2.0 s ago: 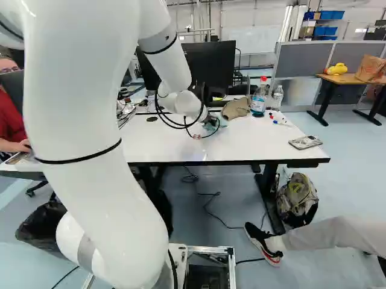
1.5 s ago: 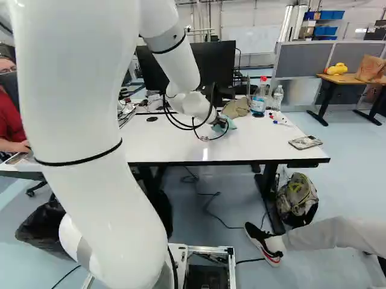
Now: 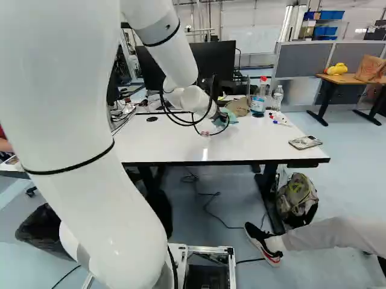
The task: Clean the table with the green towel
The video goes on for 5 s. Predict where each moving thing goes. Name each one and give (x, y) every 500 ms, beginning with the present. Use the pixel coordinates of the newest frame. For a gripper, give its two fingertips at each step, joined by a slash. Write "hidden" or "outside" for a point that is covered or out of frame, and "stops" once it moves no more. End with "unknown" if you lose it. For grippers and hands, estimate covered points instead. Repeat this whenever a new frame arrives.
green towel: (224, 118) (215, 115) (206, 115) (196, 116) (187, 117) (178, 118) (168, 120) (158, 121) (150, 123) (145, 124) (147, 130)
robot's right gripper: (224, 120)/(227, 121) (214, 117)/(218, 118) (205, 118)/(209, 118) (196, 118)/(199, 118) (187, 118)/(190, 118) (178, 118)/(182, 118) (169, 119)/(172, 119) (159, 121)/(163, 121) (149, 123)/(153, 123) (146, 124)/(150, 124) (142, 124)/(154, 123)

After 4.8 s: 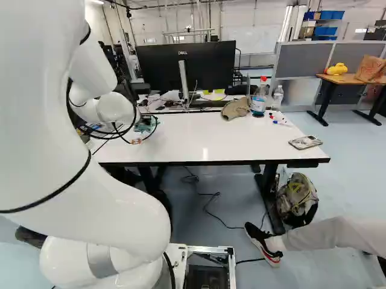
green towel: (145, 125) (150, 139) (150, 139) (150, 139) (150, 139) (150, 139) (150, 139) (150, 139) (150, 139) (150, 139) hidden
robot's right gripper: (145, 124)/(150, 124) (135, 125)/(159, 123) (134, 125)/(159, 122) (140, 124)/(165, 123) (149, 124)/(174, 123) (159, 123)/(183, 124) (168, 123)/(193, 124) (175, 122)/(200, 125) (175, 123)/(199, 125) (174, 125)/(199, 127) (171, 130)/(197, 131)

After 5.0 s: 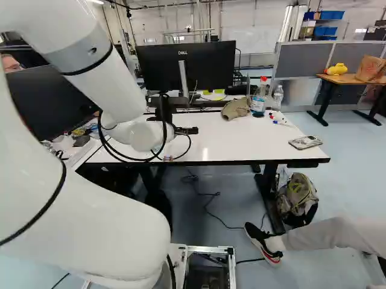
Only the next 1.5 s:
robot's right gripper: (171, 130)/(197, 131) (168, 135)/(194, 135) (166, 138)/(192, 138) (165, 138)/(192, 139)

